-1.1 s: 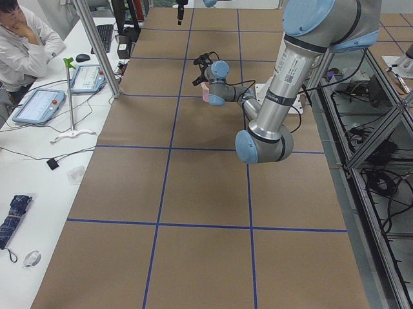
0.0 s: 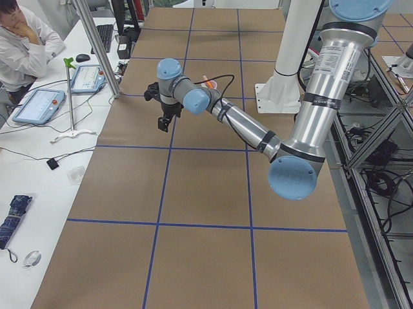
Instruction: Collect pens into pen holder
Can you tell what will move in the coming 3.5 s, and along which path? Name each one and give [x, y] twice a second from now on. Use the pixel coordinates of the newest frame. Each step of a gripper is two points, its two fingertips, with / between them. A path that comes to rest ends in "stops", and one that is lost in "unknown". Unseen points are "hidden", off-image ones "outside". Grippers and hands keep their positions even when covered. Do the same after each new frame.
robot's left gripper: [167, 129]/[178, 116] [162, 174]/[176, 159] [175, 213]/[187, 194] [194, 230]/[204, 207] [203, 236]/[211, 212] stops
robot's right gripper: [203, 7]/[201, 1] [215, 2]/outside stops

